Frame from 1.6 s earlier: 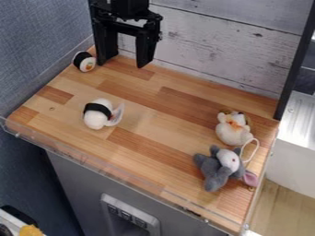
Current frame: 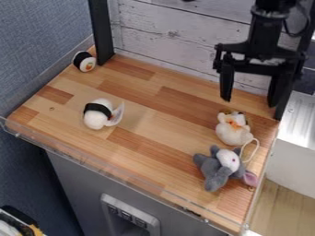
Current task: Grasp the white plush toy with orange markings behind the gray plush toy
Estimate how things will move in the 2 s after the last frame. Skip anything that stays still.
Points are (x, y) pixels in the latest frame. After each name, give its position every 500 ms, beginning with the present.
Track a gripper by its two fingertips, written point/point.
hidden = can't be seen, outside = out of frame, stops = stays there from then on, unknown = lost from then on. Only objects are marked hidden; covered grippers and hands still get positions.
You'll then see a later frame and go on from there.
white plush toy with orange markings: (234, 128) (231, 128) (231, 127) (237, 124) (241, 122)
black robot gripper: (226, 101)/(272, 107) (225, 130)/(266, 135) (228, 137)/(264, 138) (235, 135)/(258, 136) (240, 132)/(257, 134)

